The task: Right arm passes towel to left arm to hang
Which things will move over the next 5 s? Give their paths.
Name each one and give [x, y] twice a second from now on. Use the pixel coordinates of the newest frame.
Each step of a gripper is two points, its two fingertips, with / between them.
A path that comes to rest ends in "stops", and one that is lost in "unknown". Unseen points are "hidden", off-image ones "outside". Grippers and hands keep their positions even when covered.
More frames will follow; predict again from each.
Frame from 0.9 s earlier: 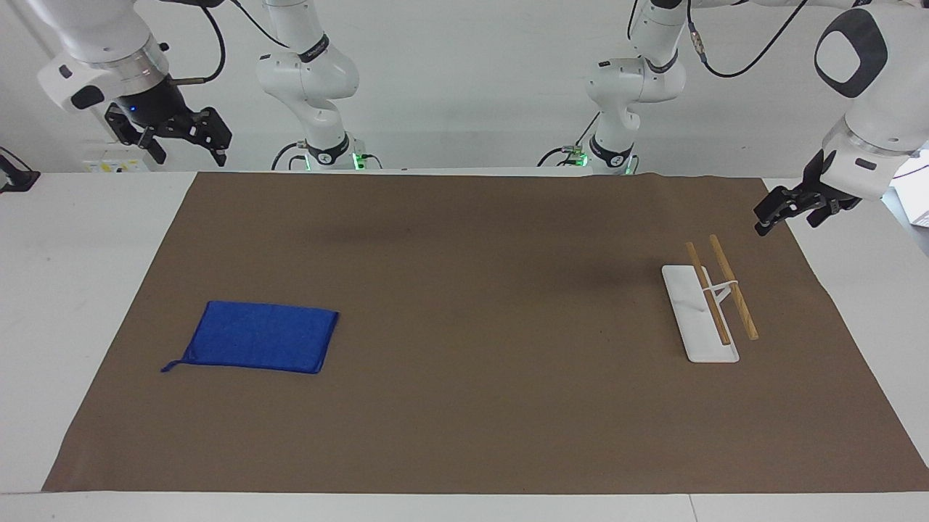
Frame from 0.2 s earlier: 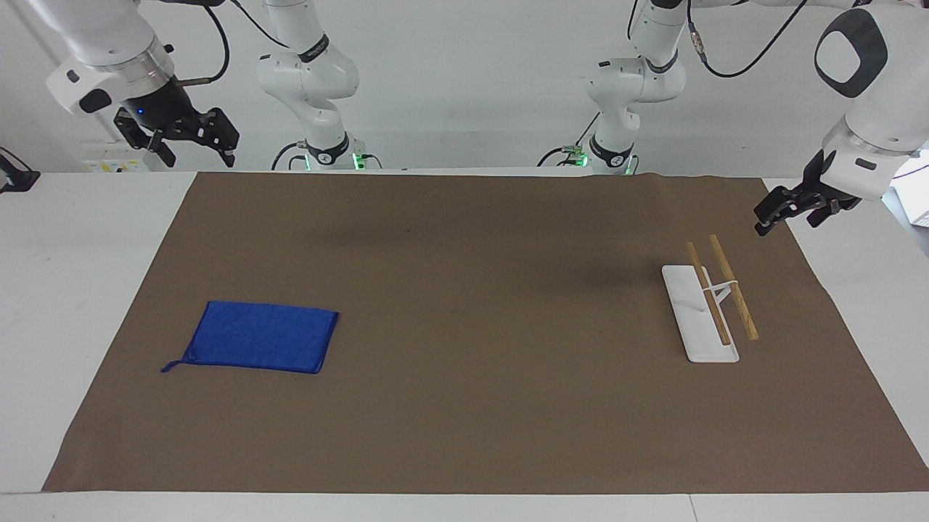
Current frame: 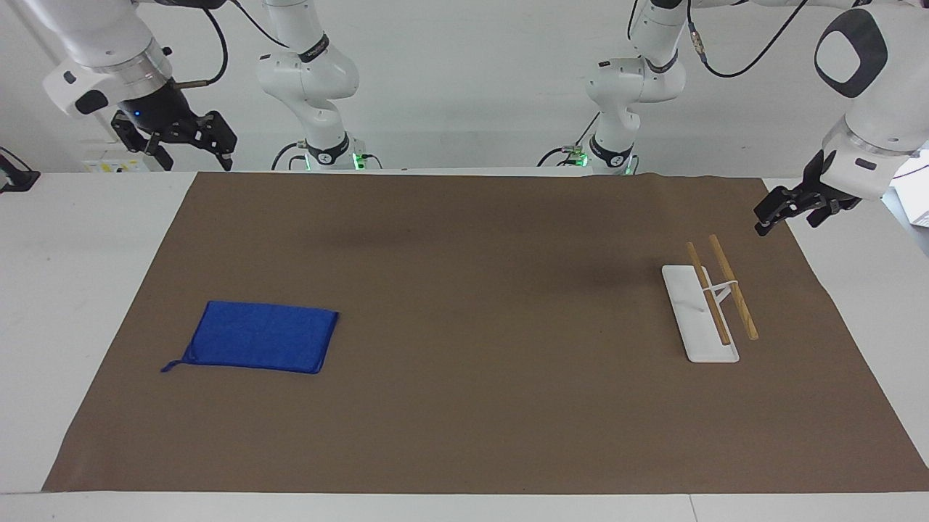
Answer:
blue towel: [261, 336] [261, 336] [261, 336] [261, 336] [260, 336] [265, 334] [298, 326] [405, 289] [479, 262] [535, 250] [540, 251]
left gripper: [167, 170]/[228, 170] [205, 255]/[258, 254] [230, 308]/[277, 306] [246, 321]/[281, 317] [251, 321]/[280, 318] [263, 317]/[271, 316] [291, 300]/[297, 299] [397, 268]/[401, 264] [476, 245]/[479, 241] [533, 230]/[537, 226] [540, 231]/[544, 226]
right gripper: [761, 233]/[813, 225] [761, 233]/[813, 225] [761, 233]/[813, 225] [761, 233]/[813, 225] [761, 233]/[813, 225] [761, 233]/[813, 225] [760, 234]/[813, 225] [755, 243]/[805, 231] [712, 266]/[734, 254] [617, 278]/[625, 269] [588, 285]/[595, 280]

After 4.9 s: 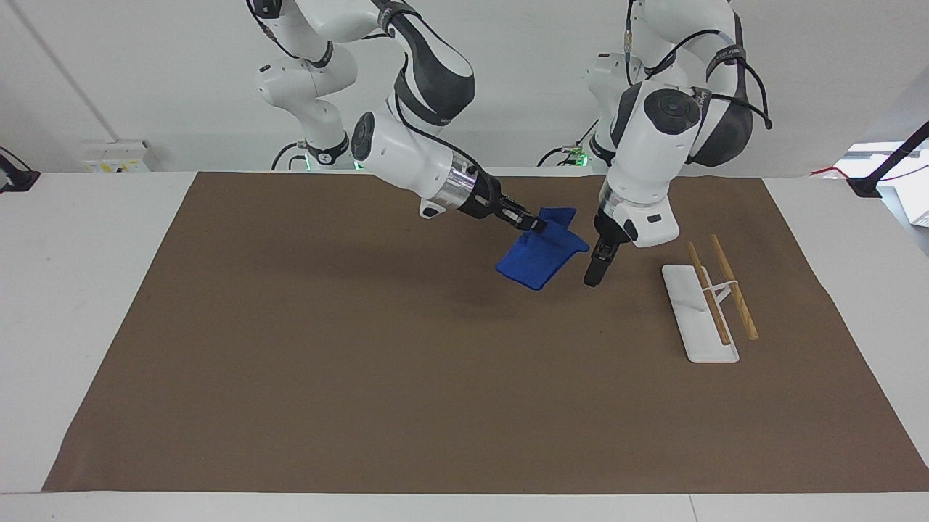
blue towel: [540, 251] [539, 251] [539, 251] [539, 249] [569, 267] [596, 271] [660, 284] [728, 306] [725, 306] [726, 301] [714, 307]
left gripper: [540, 231]/[544, 226] [540, 231]/[544, 226] [540, 231]/[544, 226] [540, 231]/[544, 226] [519, 245]/[524, 238] [375, 251]/[407, 248] [214, 209]/[271, 214] [161, 167]/[222, 173] [175, 178]/[236, 183] [177, 172]/[238, 177] [176, 171]/[238, 174]
right gripper: [589, 286]/[597, 280] [578, 281]/[587, 278] [577, 269]/[585, 266] [577, 259]/[584, 258] [586, 248]/[591, 248] [623, 247]/[628, 248] [705, 259]/[709, 261] [785, 275]/[789, 276] [782, 271]/[788, 273] [790, 273]/[797, 275] [781, 283]/[802, 274]

